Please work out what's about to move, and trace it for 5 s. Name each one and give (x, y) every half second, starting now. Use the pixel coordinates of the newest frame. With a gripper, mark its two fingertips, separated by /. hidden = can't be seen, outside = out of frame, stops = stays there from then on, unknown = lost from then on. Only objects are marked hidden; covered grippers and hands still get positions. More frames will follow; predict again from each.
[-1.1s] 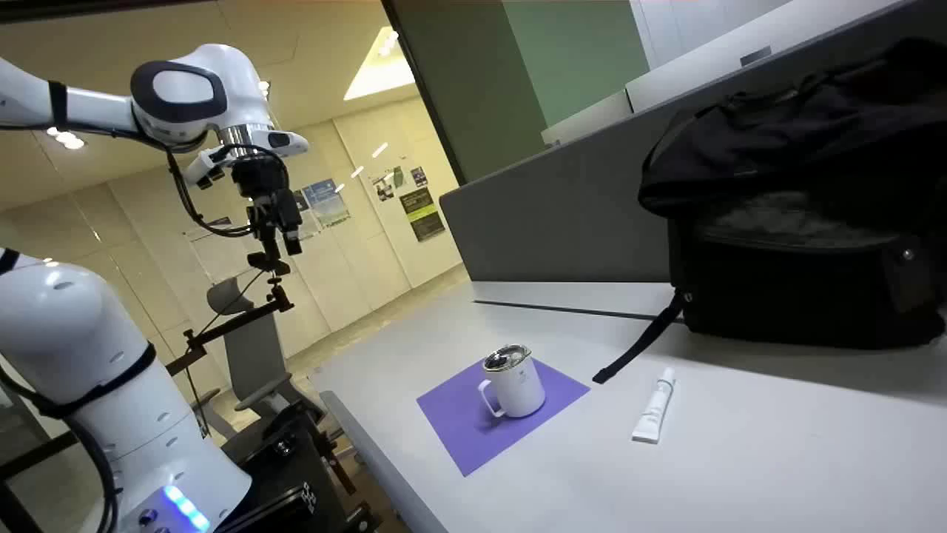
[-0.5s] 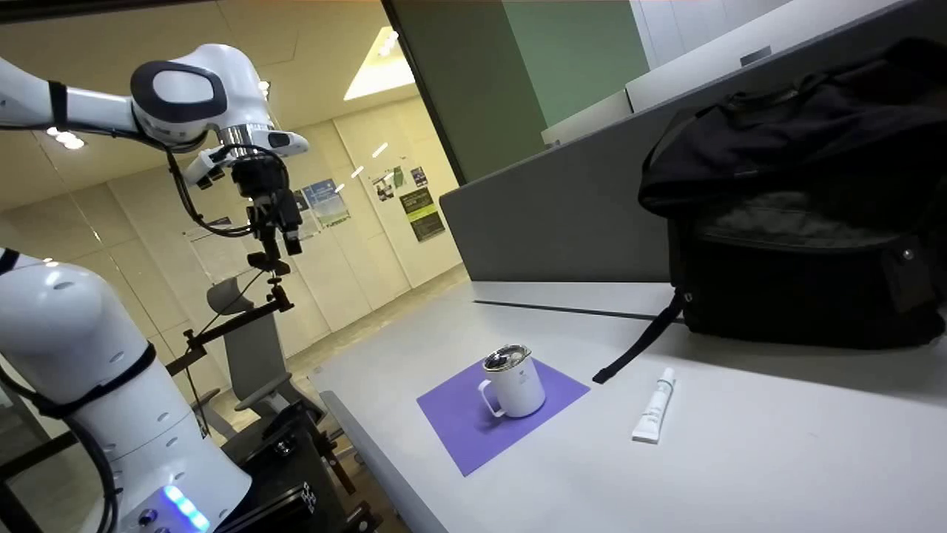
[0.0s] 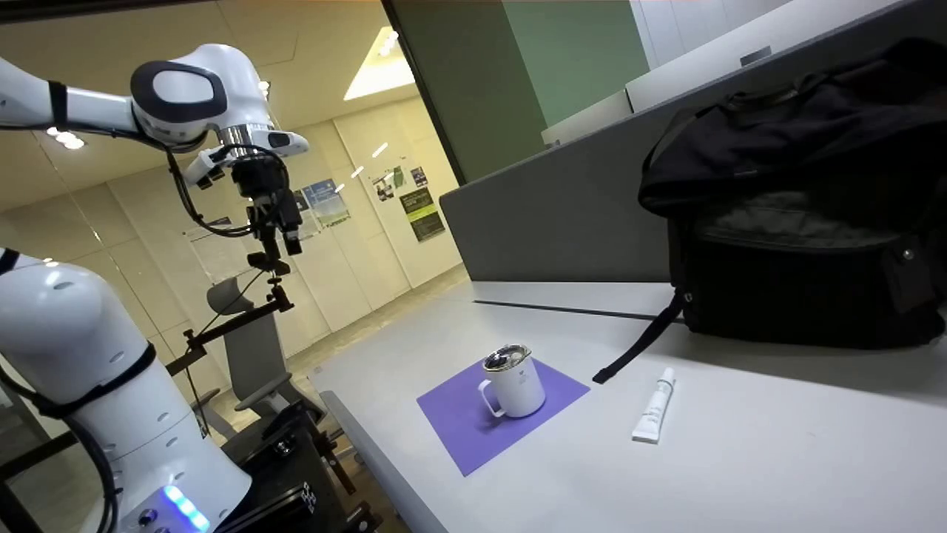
gripper: (297, 253)/(277, 259) (356, 228)/(334, 243) (420, 232)/(406, 245) (439, 229)/(437, 231) (442, 232)/(441, 232) (442, 232)/(442, 232) (442, 232)/(442, 232) (442, 232)/(442, 232) (443, 237)/(442, 237) (460, 274)/(460, 274) (480, 296)/(480, 296)

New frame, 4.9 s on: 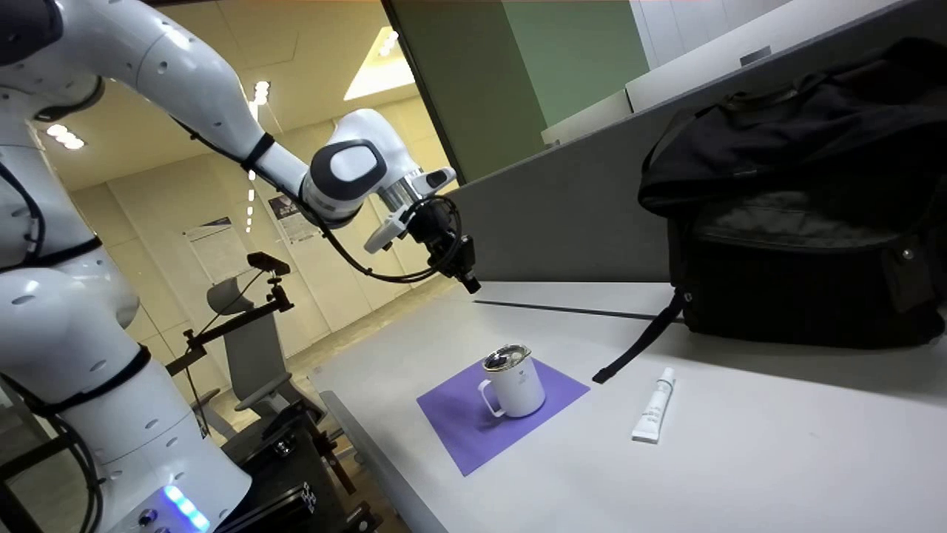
gripper: (477, 290)/(477, 290) (484, 312)/(484, 312) (486, 315)/(486, 315) (486, 315)/(486, 315) (491, 323)/(490, 323) (495, 343)/(495, 343) (497, 352)/(497, 352) (499, 359)/(499, 359) (503, 357)/(503, 357) (508, 356)/(508, 356) (508, 335)/(508, 335)

